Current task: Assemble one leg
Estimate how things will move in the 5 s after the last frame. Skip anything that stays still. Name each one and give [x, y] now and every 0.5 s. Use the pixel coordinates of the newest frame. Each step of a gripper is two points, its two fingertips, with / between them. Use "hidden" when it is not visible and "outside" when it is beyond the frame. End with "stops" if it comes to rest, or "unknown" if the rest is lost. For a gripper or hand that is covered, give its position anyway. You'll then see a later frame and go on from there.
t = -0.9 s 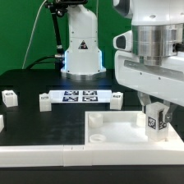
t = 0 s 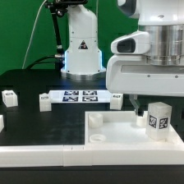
gripper: [144, 116]/[180, 117] [142, 119]/[174, 115] [151, 118]/[166, 116] [150, 117]/[166, 118] [151, 116]/[164, 120] [154, 115]/[162, 120] [148, 113]/[172, 122] [144, 115]/[179, 119] [140, 118]/[175, 116] [146, 118]/[168, 117] [150, 117]/[166, 118]

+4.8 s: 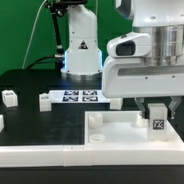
white table leg with markers: [158, 124] [158, 124] [158, 124] [158, 124] [158, 124] [158, 124] [158, 124] [158, 124] [158, 124] [149, 123] [144, 123]
white square tabletop: [126, 131] [126, 131] [126, 131] [126, 131] [126, 131] [126, 131] [126, 131] [126, 131] [126, 131] [120, 129] [116, 128]
gripper: [149, 118]/[165, 117] [150, 116]/[165, 119] [153, 115]/[163, 120] [148, 114]/[168, 123] [143, 116]/[176, 121] [145, 117]/[181, 118] [142, 120]/[174, 117] [148, 120]/[165, 117] [149, 119]/[165, 119] [144, 118]/[159, 120] [133, 116]/[153, 122]

